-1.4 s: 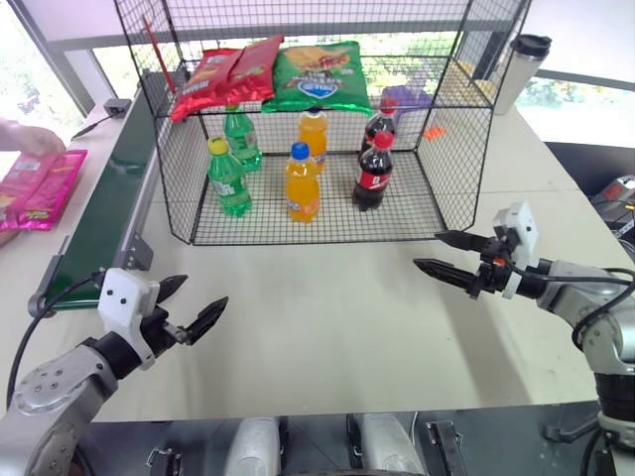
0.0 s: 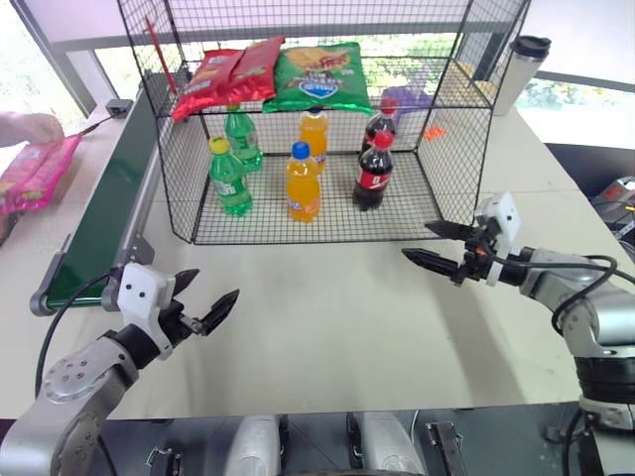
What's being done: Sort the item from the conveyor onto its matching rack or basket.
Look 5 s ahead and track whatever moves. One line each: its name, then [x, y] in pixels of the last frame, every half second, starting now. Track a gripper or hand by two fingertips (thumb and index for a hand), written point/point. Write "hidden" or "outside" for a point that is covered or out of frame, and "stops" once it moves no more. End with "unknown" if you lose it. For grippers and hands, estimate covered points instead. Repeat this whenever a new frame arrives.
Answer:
pink chip bag: [34, 174] [128, 85] [151, 94] [133, 122] [124, 148] [111, 182] [93, 227] [86, 251] [79, 276] [73, 264] [72, 229]
left gripper: [199, 270]/[239, 290] [196, 268]/[237, 291] [183, 272]/[224, 299] [27, 230]/[87, 280] [26, 302]/[30, 353] [20, 301]/[24, 349] [24, 296]/[28, 347] [33, 304]/[34, 335] [43, 313]/[40, 323] outside outside
right gripper: [425, 225]/[401, 251] [415, 226]/[393, 251] [407, 226]/[386, 251] [384, 218]/[374, 248] [350, 233]/[346, 271] [353, 231]/[348, 268] [358, 232]/[351, 267] [359, 232]/[351, 266] [359, 232]/[350, 266] [361, 210]/[354, 244] [364, 174]/[359, 207]
hand on the left: [2, 196]/[10, 214] [104, 116]/[109, 116] [114, 113]/[125, 104] outside outside outside outside outside outside outside outside
hand on the right: [50, 141]/[63, 137] [122, 64]/[134, 61] [134, 52]/[144, 48] outside outside outside outside outside outside outside outside

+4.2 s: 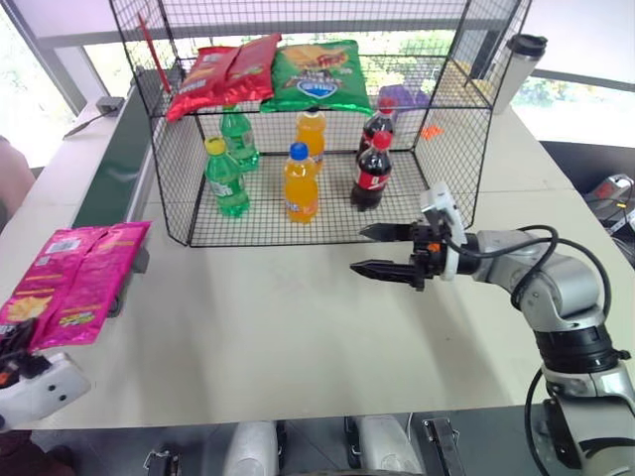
pink chip bag: [73, 285] [72, 250] [78, 214] [109, 171] [140, 129] [156, 112] [174, 105] [199, 106] [244, 105] [309, 89] [374, 73]
left gripper: [35, 318]/[32, 323] outside outside outside [127, 65]/[129, 77] [124, 62]/[126, 74] [144, 66]/[147, 77] [167, 85]/[171, 95] [184, 107]/[191, 118] [191, 126]/[209, 139] [198, 146]/[226, 160]
right gripper: [359, 232]/[350, 266] [362, 196]/[356, 229] [360, 167]/[353, 201] [336, 169]/[318, 210] [311, 172]/[282, 219] [296, 171]/[266, 223] [297, 154]/[264, 203] [291, 141]/[265, 174] [306, 128]/[299, 139] [351, 102]/[344, 113] [395, 76]/[389, 86]

